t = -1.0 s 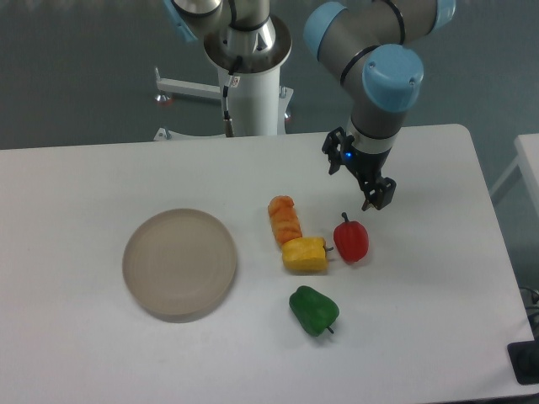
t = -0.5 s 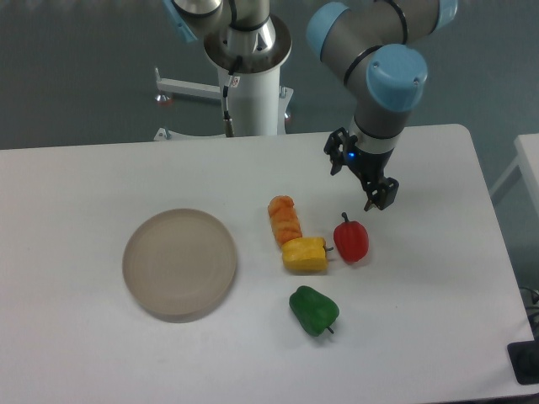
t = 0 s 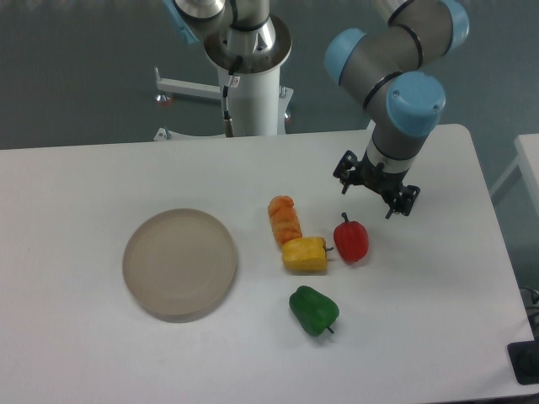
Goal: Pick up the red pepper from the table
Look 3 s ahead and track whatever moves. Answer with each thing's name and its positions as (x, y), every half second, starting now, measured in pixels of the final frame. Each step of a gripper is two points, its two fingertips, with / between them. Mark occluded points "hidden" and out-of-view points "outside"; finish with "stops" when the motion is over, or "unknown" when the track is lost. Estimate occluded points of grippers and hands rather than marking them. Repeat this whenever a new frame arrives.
red pepper: (351, 241) (351, 241) (351, 241) (351, 241) (366, 239) (351, 202) (349, 190)
gripper: (388, 213)/(347, 191) (384, 212)/(340, 207) (372, 228)/(329, 225) (361, 235)/(333, 233) (370, 234)/(368, 234) (353, 199)/(350, 199) (356, 190)/(354, 188)

